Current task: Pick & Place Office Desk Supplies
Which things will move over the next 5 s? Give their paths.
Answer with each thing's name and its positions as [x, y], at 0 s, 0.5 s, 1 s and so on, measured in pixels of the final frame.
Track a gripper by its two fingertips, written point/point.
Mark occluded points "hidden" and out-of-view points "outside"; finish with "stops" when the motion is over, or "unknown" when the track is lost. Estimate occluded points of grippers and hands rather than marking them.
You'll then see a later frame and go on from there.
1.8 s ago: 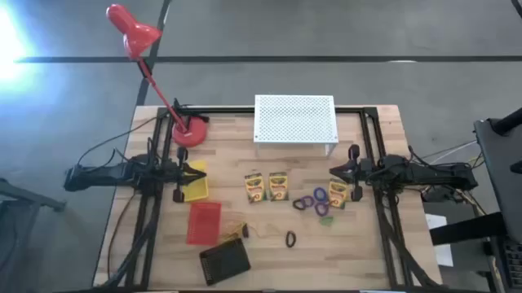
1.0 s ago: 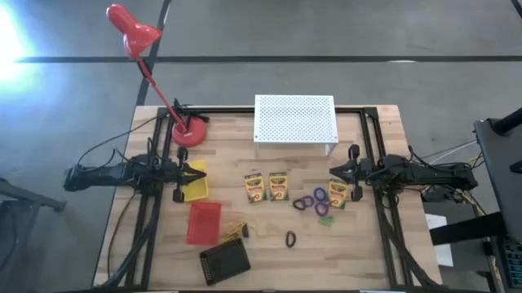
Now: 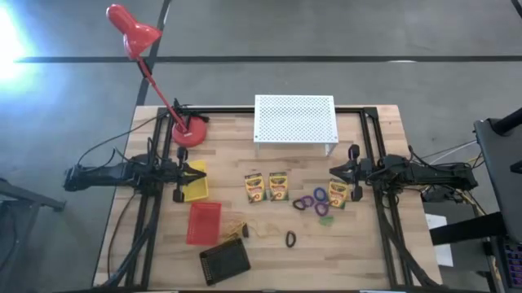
yellow plastic basket: [193, 181] [193, 181] [193, 181] [193, 181] [193, 181] [193, 181] [193, 181] [193, 181] [194, 176] [195, 171] [236, 149]
robot's left gripper: [206, 174]/[206, 176] [206, 174]/[206, 176] [206, 174]/[206, 176] [206, 174]/[206, 176] [201, 160]/[201, 162] [210, 159]/[211, 160] [195, 179]/[196, 180] [203, 177]/[208, 180] [207, 179]/[214, 181] [211, 175]/[212, 175] [223, 156]/[223, 156]
robot's right gripper: [329, 172]/[329, 171] [329, 172]/[329, 171] [329, 172]/[329, 171] [330, 172]/[329, 171] [337, 154]/[337, 153] [325, 153]/[325, 152] [320, 158]/[321, 157] stops

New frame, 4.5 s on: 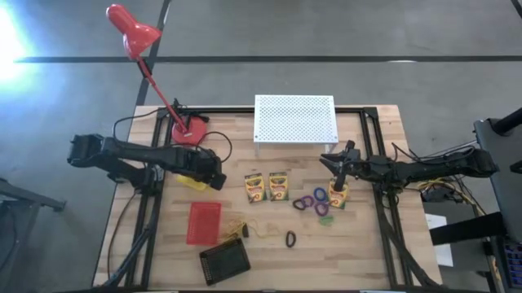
yellow plastic basket: [195, 171] [236, 149] [277, 127] [311, 110] [313, 113] [311, 113] [308, 112] [309, 110] [312, 107] [316, 104] [318, 101]
robot's left gripper: [211, 175]/[212, 175] [223, 156]/[223, 156] [280, 116]/[281, 117] [301, 122]/[301, 123] [305, 119]/[305, 123] [293, 119]/[294, 126] [280, 154]/[282, 161] [250, 149]/[252, 155] [241, 155]/[244, 160] stops
robot's right gripper: [319, 159]/[320, 156] [319, 159]/[319, 156] [326, 168]/[326, 165] [334, 169]/[335, 166] [337, 159]/[338, 156] [327, 155]/[330, 149] [314, 134]/[317, 123] [304, 128]/[305, 121] [309, 119]/[309, 119] [315, 115]/[315, 115] [316, 112]/[317, 106]

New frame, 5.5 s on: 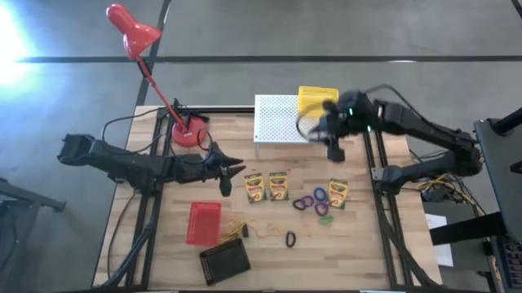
red plastic basket: [204, 223] [204, 223] [203, 223] [202, 223] [201, 223] [222, 202] [246, 190] [265, 189] [274, 187] [288, 184] [309, 141]
robot's left gripper: [244, 162]/[246, 168] [213, 184]/[217, 188] [193, 205]/[198, 207] [184, 216]/[192, 217] [191, 211]/[192, 211] [206, 184]/[206, 184] [253, 171]/[254, 172] [267, 169]/[267, 170] [270, 168]/[271, 169] [262, 149]/[264, 153] [259, 165]/[262, 169]
robot's right gripper: [310, 145]/[309, 139] [298, 187]/[296, 182] [287, 189]/[287, 186] [278, 191]/[277, 188] [288, 182]/[288, 178] [287, 176]/[287, 172] [285, 174]/[286, 164] [279, 178]/[282, 168] [282, 174]/[283, 173] [298, 170]/[298, 170] [328, 130]/[328, 130]

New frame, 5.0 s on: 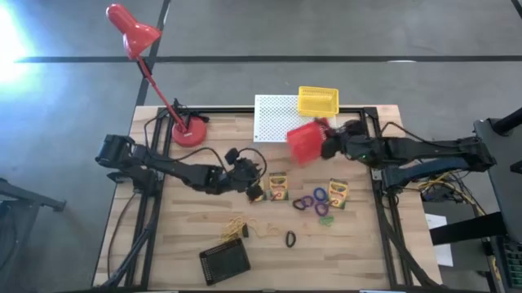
red plastic basket: [309, 141] [322, 124] [318, 128] [318, 129] [319, 127] stops
black plastic basket: [225, 261] [225, 261] [225, 261] [225, 261] [225, 261] [225, 261] [225, 261] [225, 261] [225, 261] [226, 261] [235, 241]
robot's left gripper: [259, 165]/[262, 169] [257, 167]/[260, 171] [257, 171]/[259, 175] [258, 174]/[260, 178] [259, 174]/[262, 177] [260, 174]/[262, 177] [260, 173]/[262, 177] [248, 198]/[248, 203] [221, 235]/[223, 242] [215, 244]/[218, 251] [215, 246]/[215, 246]
robot's right gripper: [328, 130]/[328, 130] [339, 124]/[339, 124] [336, 127]/[337, 127] [334, 118]/[342, 118] [314, 164]/[317, 159] [318, 141]/[320, 138] [317, 148]/[319, 145] [309, 162]/[310, 160] stops

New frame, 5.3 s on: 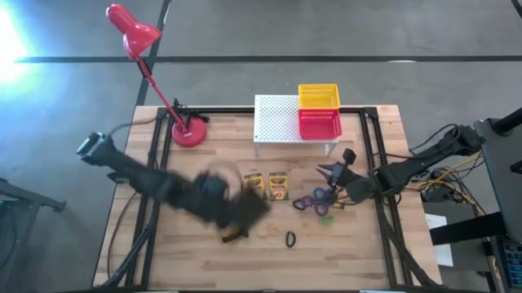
black plastic basket: [246, 211] [267, 95] [271, 104] [275, 114] [275, 116] [275, 115] [278, 114] [280, 113] [282, 112] stops
robot's left gripper: [235, 188]/[235, 189] [254, 99]/[254, 99] [262, 109]/[264, 110] [262, 110]/[264, 109] [257, 104]/[260, 105] [250, 127]/[251, 127] [263, 131]/[263, 131] [248, 118]/[248, 118] [262, 125]/[263, 125] [267, 126]/[267, 126] [265, 146]/[265, 146]
robot's right gripper: [318, 169]/[319, 167] [319, 174]/[320, 172] [319, 174]/[321, 172] [318, 176]/[319, 174] [317, 177]/[318, 175] [317, 177]/[318, 175] [317, 176]/[318, 174] [317, 175]/[318, 173] [317, 174]/[318, 172] [317, 174]/[318, 172] [322, 192]/[322, 190]

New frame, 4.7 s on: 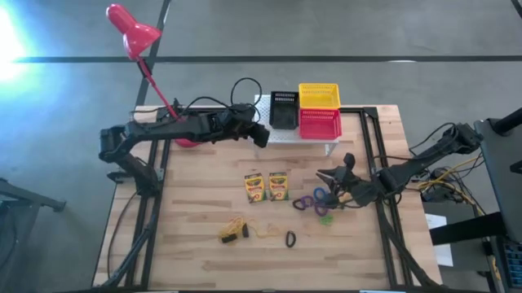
blue hair tie: [320, 195] [320, 195] [320, 195] [316, 194] [311, 193] [311, 149] [314, 93] [308, 96] stops
robot's left gripper: [263, 127]/[263, 127] [271, 163]/[272, 163] [268, 168]/[268, 168] [267, 165]/[267, 165] [267, 165]/[267, 165] [266, 163]/[267, 163] [266, 161]/[266, 161] [265, 164]/[265, 164] stops
robot's right gripper: [317, 173]/[318, 171] [329, 194]/[330, 191] [322, 188]/[325, 182] [320, 192]/[321, 187] [314, 190]/[314, 190] [309, 142]/[309, 141] [312, 88]/[313, 87] [307, 89]/[311, 85] [312, 145]/[312, 137] [315, 204]/[314, 197] [297, 194]/[298, 188]

